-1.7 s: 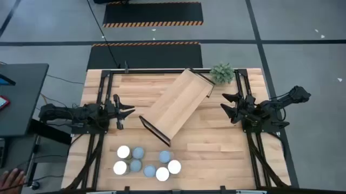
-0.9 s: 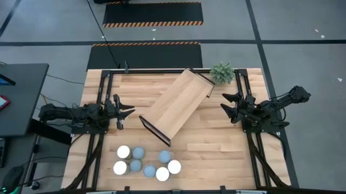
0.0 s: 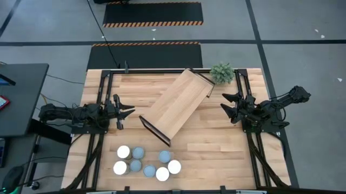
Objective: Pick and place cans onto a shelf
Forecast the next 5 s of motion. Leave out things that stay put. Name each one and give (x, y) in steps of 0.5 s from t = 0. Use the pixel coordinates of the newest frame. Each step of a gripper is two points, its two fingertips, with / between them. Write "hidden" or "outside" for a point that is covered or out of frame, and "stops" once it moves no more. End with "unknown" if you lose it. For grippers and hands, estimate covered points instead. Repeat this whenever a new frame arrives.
robot's left gripper: (135, 107)/(135, 110) (132, 104)/(132, 106) (126, 97)/(125, 99) (119, 90)/(117, 91) (118, 90)/(115, 92) (126, 103)/(124, 108) (125, 111)/(122, 116) (130, 131)/(128, 137) (128, 149)/(126, 156) (118, 148)/(120, 158) (109, 151)/(116, 162)
robot's right gripper: (220, 104)/(222, 94) (220, 104)/(222, 94) (230, 86)/(231, 83) (237, 81)/(234, 81) (239, 80)/(233, 81) (234, 81)/(230, 80) (221, 86)/(221, 82) (212, 91)/(215, 83) (208, 97)/(211, 86) (208, 101)/(210, 89) (208, 103)/(210, 90)

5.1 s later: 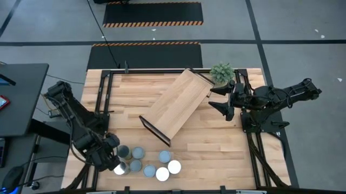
tall can with green-yellow label: (125, 153) (125, 153) (125, 153) (125, 153) (125, 153) (126, 153) hidden hidden hidden (142, 102) (154, 92)
robot's left gripper: (109, 151)/(116, 162) (114, 151)/(123, 159) (114, 151)/(124, 160) (118, 150)/(127, 158) (117, 149)/(127, 159) (119, 146)/(130, 156) (122, 146)/(131, 154) (118, 137)/(126, 144) (115, 120)/(124, 127) (127, 101)/(135, 108) (150, 83)/(156, 90)
robot's right gripper: (208, 103)/(209, 90) (208, 103)/(209, 91) (208, 103)/(209, 91) (208, 103)/(209, 91) (208, 103)/(209, 91) (208, 103)/(209, 91) (208, 102)/(209, 90) (208, 102)/(209, 90) (207, 100)/(209, 89) (205, 88)/(209, 79) (205, 86)/(209, 77)

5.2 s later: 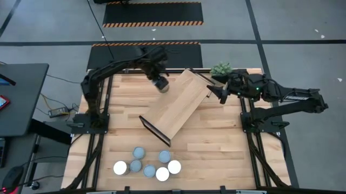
tall can with green-yellow label: (163, 86) (169, 87) (174, 89) (177, 90) (177, 90) (178, 89) (182, 84) (184, 81) (185, 77) (187, 74) (187, 74)
robot's left gripper: (158, 78)/(164, 86) (170, 80)/(176, 88) (176, 82)/(179, 94) (181, 80)/(183, 93) (165, 80)/(168, 93) (168, 84)/(172, 94) (175, 79)/(178, 89) (178, 71)/(182, 81) (179, 69)/(183, 79) (168, 86)/(171, 98) (152, 114)/(154, 125)
robot's right gripper: (207, 85)/(212, 76) (213, 82)/(217, 74) (212, 82)/(217, 74) (212, 83)/(217, 74) (212, 83)/(217, 75) (212, 83)/(217, 75) (212, 84)/(216, 75) (212, 83)/(216, 74) (212, 83)/(216, 74) (211, 86)/(215, 77) (205, 98)/(206, 88)

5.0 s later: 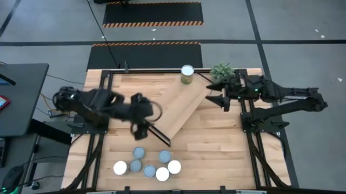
tall can with yellow-blue label: (122, 168) (122, 168) (122, 168) (122, 168) (122, 168) (123, 168) (126, 166) (129, 164) (131, 162) stops
short grey-topped can: (136, 165) (136, 165) (136, 165) (136, 165) (136, 165) (137, 165) (139, 165) (142, 164) (144, 163) stops
robot's left gripper: (152, 114)/(154, 125) (132, 142)/(133, 151) (119, 150)/(119, 159) (113, 156)/(113, 167) (111, 162)/(110, 177) (118, 164)/(120, 178) (122, 160)/(124, 173) (125, 158)/(129, 171) (127, 157)/(131, 169) (129, 156)/(132, 167) (126, 157)/(127, 168)
robot's right gripper: (205, 98)/(206, 88) (195, 104)/(197, 94) (190, 104)/(193, 95) (181, 108)/(185, 97) stops

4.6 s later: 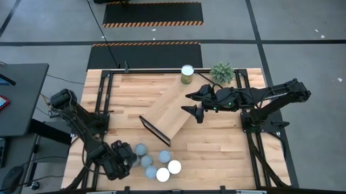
robot's left gripper: (128, 156)/(131, 167) (125, 158)/(127, 169) (125, 160)/(125, 171) (127, 161)/(127, 172) (127, 160)/(127, 172) (123, 164)/(123, 174) (115, 165)/(115, 179) (121, 162)/(121, 178) (130, 158)/(132, 174) (136, 159)/(138, 173) (133, 159)/(133, 173)
robot's right gripper: (181, 107)/(186, 96) (181, 108)/(185, 97) (172, 118)/(174, 105) (163, 126)/(166, 112) (164, 125)/(166, 112) (164, 125)/(167, 112) (164, 124)/(167, 111) (164, 123)/(167, 110) (163, 121)/(167, 108) (163, 118)/(166, 106) (168, 113)/(171, 101)

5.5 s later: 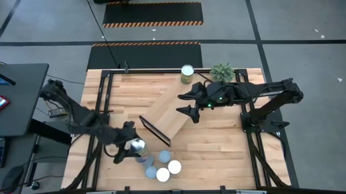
tall can with yellow-blue label: (139, 150) (150, 134) (160, 118) (168, 105) (169, 105) (170, 105) (173, 102) (183, 98) (190, 93) (198, 88) (202, 85)
robot's left gripper: (144, 143)/(141, 156) (156, 117)/(153, 130) (167, 101)/(167, 113) (172, 97)/(171, 110) (173, 99)/(170, 112) (173, 99)/(171, 113) (175, 93)/(174, 109) (172, 88)/(173, 104) (175, 85)/(177, 101) (183, 90)/(185, 105) (183, 90)/(185, 105)
robot's right gripper: (176, 109)/(180, 98) (186, 107)/(191, 96) (181, 109)/(186, 96) (175, 113)/(180, 99) (165, 114)/(170, 99) (165, 112)/(168, 100) (171, 111)/(174, 99) (184, 104)/(190, 94) (192, 94)/(200, 87) (195, 90)/(204, 84) (194, 92)/(202, 84)

